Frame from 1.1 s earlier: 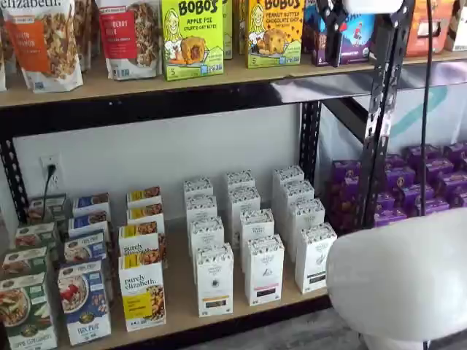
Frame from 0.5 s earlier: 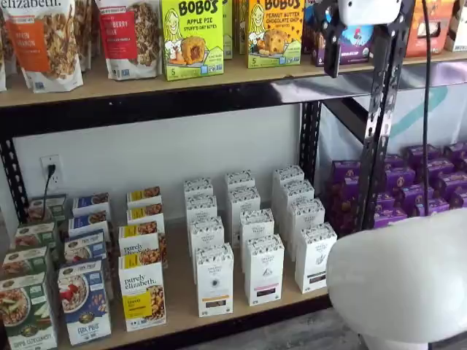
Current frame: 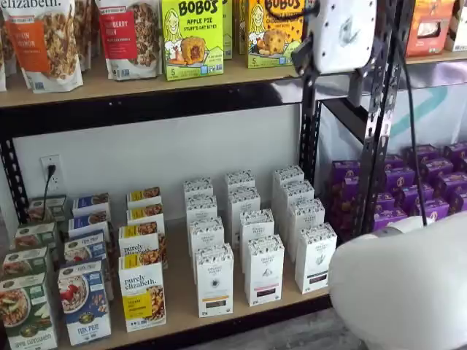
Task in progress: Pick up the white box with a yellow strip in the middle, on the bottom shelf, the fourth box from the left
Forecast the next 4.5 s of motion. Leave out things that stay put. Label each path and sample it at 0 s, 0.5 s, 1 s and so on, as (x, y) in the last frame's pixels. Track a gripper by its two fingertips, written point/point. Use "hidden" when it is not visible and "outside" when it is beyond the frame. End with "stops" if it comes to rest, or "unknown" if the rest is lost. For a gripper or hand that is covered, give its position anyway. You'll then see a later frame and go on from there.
gripper: (309, 108)/(351, 101) (281, 145)/(319, 138) (259, 177)/(295, 170) (242, 198)/(277, 192) (224, 223)/(258, 218) (220, 250)/(253, 242) (220, 263)/(250, 255) (219, 263)/(248, 256) (217, 260)/(244, 253) (213, 255)/(239, 249)

